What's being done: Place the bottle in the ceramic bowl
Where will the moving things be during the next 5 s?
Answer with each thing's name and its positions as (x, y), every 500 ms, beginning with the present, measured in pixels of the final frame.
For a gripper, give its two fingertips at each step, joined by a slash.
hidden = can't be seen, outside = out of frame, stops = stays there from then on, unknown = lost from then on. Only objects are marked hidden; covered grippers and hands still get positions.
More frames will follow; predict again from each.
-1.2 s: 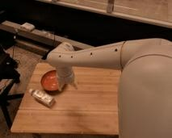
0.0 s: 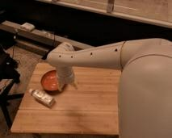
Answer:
small plastic bottle with label: (43, 98) (43, 98) (43, 98) (43, 98) (43, 98) (43, 98) (43, 98) (43, 98) (42, 98) (41, 98) (39, 99)
robot's right gripper: (61, 91)/(78, 90) (61, 91)/(78, 90) (61, 91)/(78, 89) (57, 93)/(74, 89) (39, 98)/(55, 89) (33, 106)/(48, 96) (35, 108)/(49, 98) (38, 107)/(52, 97) (38, 106)/(51, 96) (36, 108)/(49, 98) (35, 109)/(47, 99)

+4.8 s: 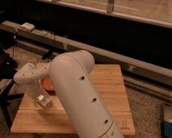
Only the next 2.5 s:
small plastic bottle with label: (40, 99) (37, 99) (32, 94) (40, 88) (47, 82) (55, 77)
robot's right gripper: (36, 109)/(48, 98) (37, 107)/(44, 101) (35, 99)/(36, 98) (41, 88)/(42, 88) (54, 81)/(55, 80) (52, 81)/(62, 78)

